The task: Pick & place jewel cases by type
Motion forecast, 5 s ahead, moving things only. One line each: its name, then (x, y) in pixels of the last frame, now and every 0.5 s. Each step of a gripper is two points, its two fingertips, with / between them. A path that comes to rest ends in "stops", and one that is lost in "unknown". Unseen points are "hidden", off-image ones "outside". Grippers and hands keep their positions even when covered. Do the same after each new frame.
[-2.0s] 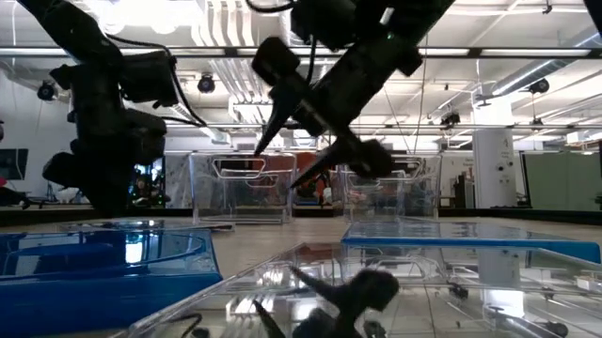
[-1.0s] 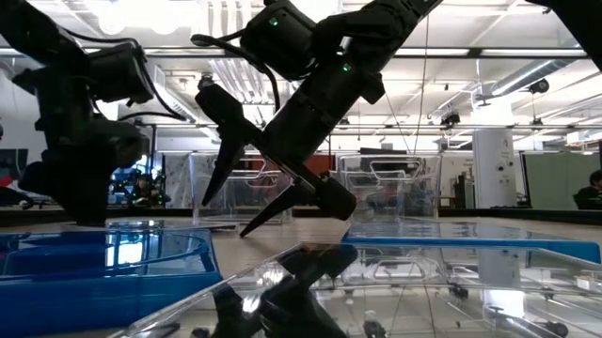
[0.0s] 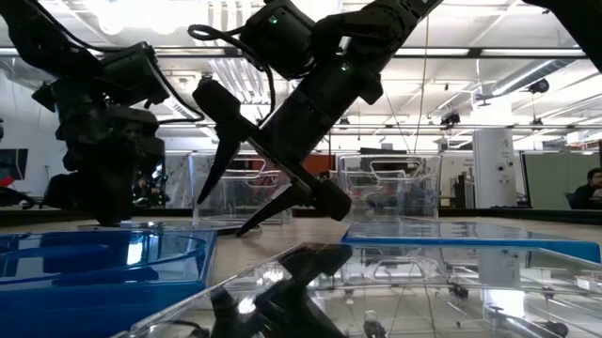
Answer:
clear jewel case: (162, 226) (157, 226) (152, 226) (147, 226) (142, 206) (138, 208) (158, 227) (178, 227) (182, 227) (200, 227) (209, 226)
robot's left gripper: (113, 232)/(122, 224) (62, 244)/(68, 238) (78, 229)/(86, 222) (103, 232)/(114, 222) (77, 242)/(87, 233) (64, 232)/(73, 219) (97, 234)/(111, 224) (170, 194)/(179, 182) (80, 207)/(89, 191) (135, 227)/(145, 216) (164, 198)/(174, 187)
robot's right gripper: (200, 198)/(231, 225) (181, 124)/(208, 155) (200, 198)/(234, 225) (189, 216)/(223, 244) (182, 146)/(211, 177) (177, 132)/(205, 164) (196, 167)/(229, 197) (201, 178)/(233, 204) (234, 197)/(263, 214) (208, 187)/(238, 214) (236, 176)/(264, 195)

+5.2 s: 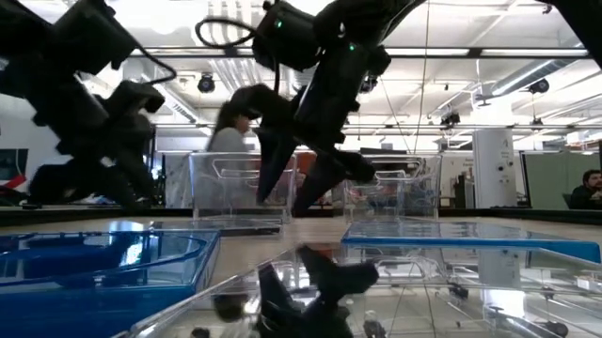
clear jewel case: (209, 226) (162, 227) (176, 227) (179, 227) (179, 228) (181, 228) (181, 228) (176, 228) (171, 228) (167, 228) (168, 220)
robot's left gripper: (139, 209)/(150, 198) (140, 219)/(151, 211) (162, 186)/(171, 172) (86, 232)/(96, 224) (121, 222)/(133, 215) (92, 220)/(106, 210) (98, 235)/(113, 226) (90, 256)/(104, 250) (86, 257)/(98, 251) (84, 257)/(98, 249) (84, 255)/(96, 247)
robot's right gripper: (263, 202)/(292, 216) (196, 168)/(224, 199) (214, 178)/(240, 196) (227, 204)/(254, 223) (215, 180)/(243, 210) (230, 188)/(258, 209) (231, 209)/(260, 232) (209, 188)/(237, 219) (205, 151)/(230, 184) (229, 218)/(260, 239) (204, 215)/(235, 238)

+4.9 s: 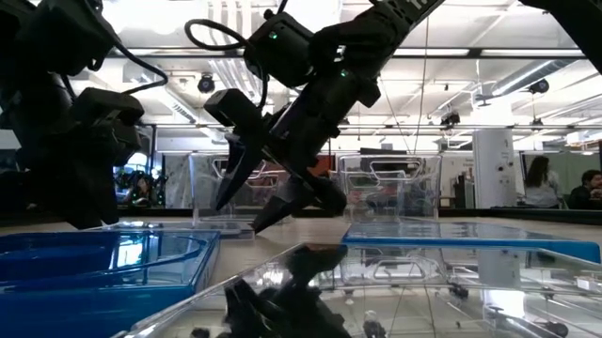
clear jewel case: (169, 229) (162, 186) (160, 182) (170, 183) (179, 181) (261, 115) (254, 150) (252, 167) (253, 179) (265, 199) (272, 215)
clear plastic bin: (243, 188) (243, 188) (243, 188) (243, 188) (243, 188) (243, 188) (243, 188) (243, 188) (251, 188) (264, 187) (272, 187)
robot's left gripper: (87, 254)/(100, 245) (67, 269)/(77, 262) (78, 266)/(87, 259) (84, 265)/(93, 258) (71, 194)/(72, 179) (91, 140)/(91, 122) (109, 143)/(112, 127) (119, 141)/(123, 126) (119, 141)/(123, 126) (113, 142)/(116, 127) (108, 143)/(110, 128)
robot's right gripper: (211, 222)/(243, 244) (188, 122)/(211, 153) (176, 130)/(199, 165) (187, 137)/(198, 156) (214, 147)/(216, 150) (273, 100)/(275, 102) (265, 140)/(267, 143) (268, 147)/(270, 150) (261, 167)/(272, 175) (280, 110)/(300, 124) (327, 105)/(342, 118)

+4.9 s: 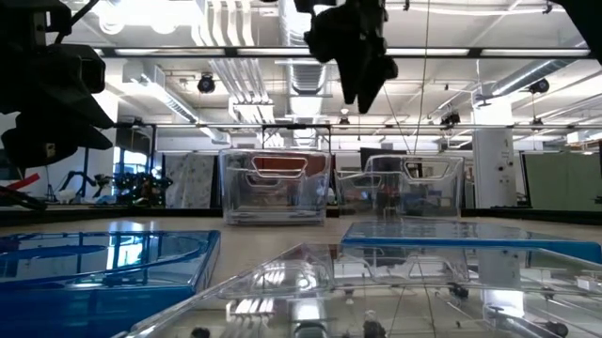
clear jewel case: (275, 215) (261, 215) (245, 214) stops
blue disc case: (461, 238) (461, 238) (461, 238) (461, 238) (461, 238) (430, 238) (361, 227) (317, 182) (298, 171) (320, 171) (359, 177)
clear plastic bin: (275, 187) (262, 189) (245, 189) stops
clear plastic bin: (402, 188) (402, 188) (402, 188) (402, 188) (402, 188) (402, 188) (405, 188) (421, 189) (428, 190) stops
robot's left gripper: (108, 143)/(109, 128) (107, 143)/(109, 127) (107, 143)/(109, 127) (105, 133)/(105, 115) (204, 164)/(209, 146) (281, 237)/(289, 226) (269, 269)/(276, 260) (224, 290)/(225, 284) (228, 277)/(230, 270) (218, 232)/(218, 224) (207, 157)/(210, 144)
robot's right gripper: (351, 103)/(362, 112) (239, 170)/(256, 178) (295, 116)/(305, 126) (494, 100)/(514, 113) (501, 204)/(562, 232) (461, 243)/(524, 276) (380, 214)/(421, 249) (312, 123)/(338, 160) (287, 151)/(318, 186) (377, 124)/(378, 125) (436, 95)/(438, 96)

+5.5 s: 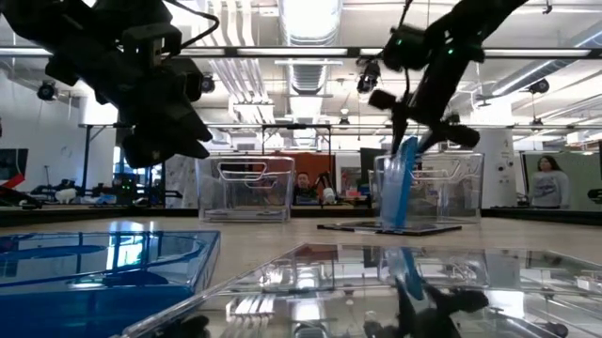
blue disc case: (398, 183) (428, 219) stops
blue disc case: (98, 281) (98, 281) (98, 281) (113, 278) (130, 238) (114, 237) (155, 146) (167, 180) (365, 69) (404, 183) (427, 210)
clear jewel case: (395, 297) (395, 297) (395, 297) (410, 298) stops
robot's left gripper: (206, 156)/(209, 143) (203, 157)/(205, 144) (60, 184)/(37, 160) (78, 301)/(56, 294) (169, 189)/(174, 184) (64, 255)/(71, 250) (69, 263)/(71, 257) (103, 239)/(106, 231) (110, 216)/(111, 206) (130, 206)/(132, 196) (130, 206)/(132, 195)
robot's right gripper: (391, 161)/(403, 167) (457, 95)/(489, 104) (355, 128)/(396, 177) (249, 123)/(291, 169) (264, 158)/(311, 193) (183, 215)/(232, 253) (119, 105)/(148, 149) (178, 158)/(184, 164) (365, 69)/(365, 69) (412, 145)/(427, 147) (483, 80)/(506, 91)

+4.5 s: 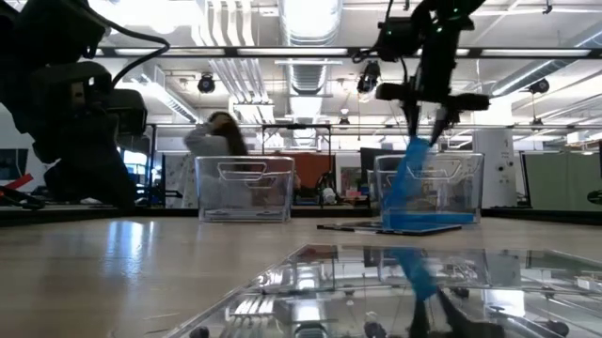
blue disc case: (404, 183) (427, 210) (427, 210) (427, 210) (427, 210) (427, 210) (427, 210) (427, 210) (427, 210) hidden (427, 210)
blue disc case: hidden hidden hidden hidden hidden (513, 240) (513, 240) (507, 241) (477, 227) (454, 143) (456, 83)
clear jewel case: (410, 298) (410, 298) (410, 298) (410, 298) (402, 298) (369, 298) (369, 298) (363, 298) (340, 299) (337, 299) (331, 300)
slim black jewel case: (389, 228) (389, 228) (389, 228) (389, 228) (384, 228) (361, 226) stops
robot's left gripper: (130, 206)/(132, 196) (130, 206)/(132, 195) (130, 206)/(132, 196) (120, 209)/(123, 197) (121, 209)/(124, 197) (126, 202)/(129, 189) (203, 182)/(204, 169) (319, 239)/(321, 227) (352, 282)/(357, 274) (328, 250)/(332, 248) (233, 153)/(238, 146)
robot's right gripper: (412, 145)/(427, 147) (483, 80)/(506, 91) outside (540, 175)/(559, 190) (567, 234)/(600, 253) (349, 116)/(369, 136) (582, 207)/outside (595, 242)/outside (470, 214)/(495, 245) (449, 191)/(467, 214) (412, 73)/(412, 74)

